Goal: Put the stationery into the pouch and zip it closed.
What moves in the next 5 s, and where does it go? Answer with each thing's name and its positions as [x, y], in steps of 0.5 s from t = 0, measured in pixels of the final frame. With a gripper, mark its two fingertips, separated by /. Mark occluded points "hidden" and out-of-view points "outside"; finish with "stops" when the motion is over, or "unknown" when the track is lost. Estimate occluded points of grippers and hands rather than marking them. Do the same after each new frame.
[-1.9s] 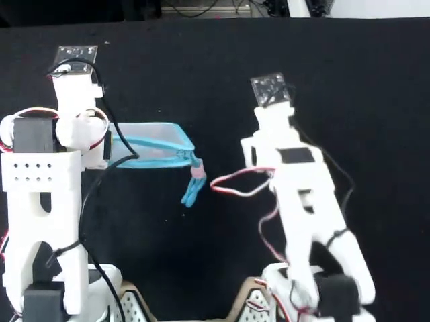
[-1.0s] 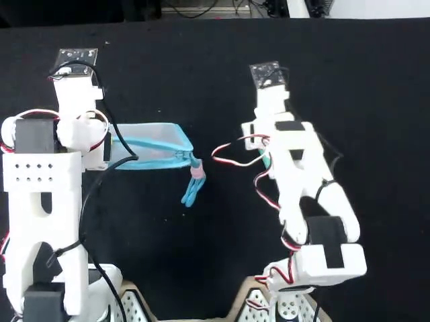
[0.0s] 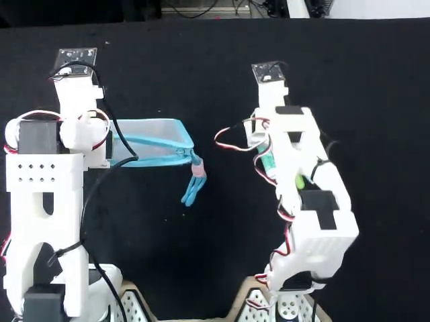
green and white glue stick: [269, 164] [264, 166] [258, 173] [257, 177] [258, 180] [259, 183] [254, 186] [247, 188] [250, 190] stops
right gripper: [256, 149]/[272, 146] [250, 153]/[265, 147] [243, 160]/[258, 153] [244, 162]/[259, 157] [244, 165]/[259, 159] [243, 168]/[259, 161] [242, 167]/[259, 163] [241, 166]/[259, 166] stops

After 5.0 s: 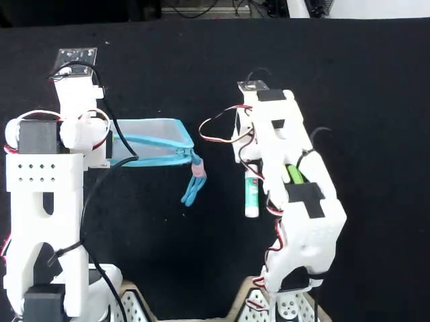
green and white glue stick: [252, 191] [253, 189] [255, 182] [248, 176] [235, 169] [213, 164] [178, 161] [163, 150] [155, 143] [151, 145] [144, 145]
right gripper: [244, 168]/[262, 166] [244, 170]/[259, 168] [247, 163]/[262, 163] [240, 158]/[255, 156] [225, 153]/[242, 149] [202, 149]/[221, 142] [169, 153]/[188, 140] [155, 146]/[172, 131] [146, 142]/[163, 126] [144, 147]/[160, 131] [139, 148]/[154, 134]

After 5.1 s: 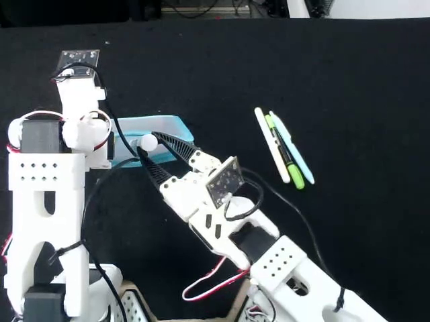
white pen: [272, 145] [272, 145] [272, 145] [272, 145] hidden hidden hidden [272, 145] [271, 147] [267, 154] [261, 163]
green and black marker: [284, 152] [284, 152] [284, 152] [284, 152] [284, 152] [284, 152] [284, 152] [284, 152] [284, 154] [283, 158] [281, 162]
right gripper: [138, 148]/[153, 133] [172, 141]/[183, 128] [205, 126]/[220, 117] [238, 104]/[263, 103] [248, 108]/[271, 107] [252, 117]/[270, 113] [253, 120]/[269, 117] [254, 122]/[268, 120] [253, 125]/[267, 121] [251, 130]/[264, 126] [246, 135]/[259, 131]

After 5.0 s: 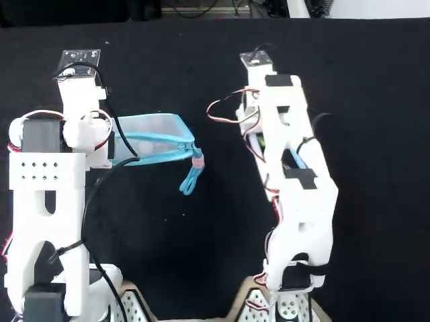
white pen: [261, 163] [252, 174] [251, 191] [252, 191] [254, 193] [256, 194] [265, 197] [267, 208] [265, 214] stops
green and black marker: [281, 162] [280, 162] [280, 162] [280, 162] [280, 162] hidden [282, 164] [283, 169] stops
right gripper: [246, 135]/[259, 131] [234, 148]/[248, 143] [230, 160]/[243, 155] [232, 161]/[246, 156] [235, 160]/[248, 155] [236, 162]/[248, 157] [245, 168]/[258, 163] [248, 178]/[261, 172] stops

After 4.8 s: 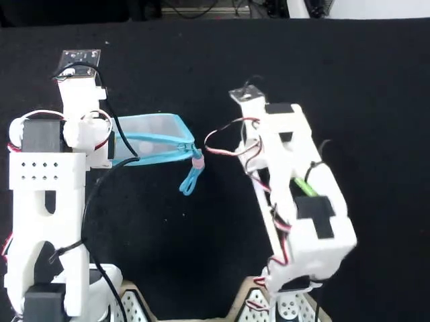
white pen: [265, 215] [265, 215] [264, 216] [262, 216] [259, 216] [259, 209] [259, 193] [239, 154] [218, 150] [217, 155] [216, 160]
right gripper: [249, 178]/[262, 173] [246, 181]/[259, 175] [244, 184]/[257, 178] [241, 188]/[254, 181] [239, 190]/[250, 184] [243, 180]/[252, 176] [248, 158]/[259, 155] [222, 121]/[237, 115] [196, 117]/[212, 109] [202, 125]/[216, 117] [207, 133]/[220, 125]

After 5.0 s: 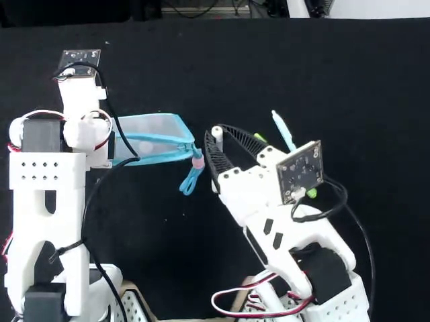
white pen: [216, 160] [212, 159] [211, 157] [213, 147] [204, 138] [187, 146] [172, 153] [165, 151] [158, 150] [148, 151] [139, 152]
right gripper: [207, 133]/[220, 125] [207, 130]/[221, 123] [211, 128]/[223, 121] [218, 128]/[231, 120] [215, 131]/[229, 123] [198, 142]/[210, 132] [182, 150]/[192, 139] [174, 147]/[184, 136] [165, 145]/[175, 134] [155, 150]/[166, 139] [146, 152]/[156, 142]

